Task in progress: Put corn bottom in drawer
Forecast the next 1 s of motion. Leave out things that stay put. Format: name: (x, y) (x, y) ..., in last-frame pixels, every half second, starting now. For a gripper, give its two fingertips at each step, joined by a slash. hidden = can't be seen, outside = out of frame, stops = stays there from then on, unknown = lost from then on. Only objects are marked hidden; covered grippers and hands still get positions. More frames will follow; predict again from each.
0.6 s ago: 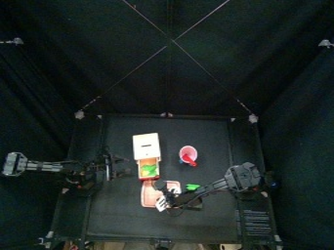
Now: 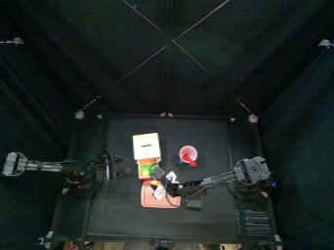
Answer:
yellow corn piece: (155, 183) (146, 168) hidden
right gripper: (151, 185)/(156, 180) (142, 171)/(147, 165) (141, 172)/(148, 164)

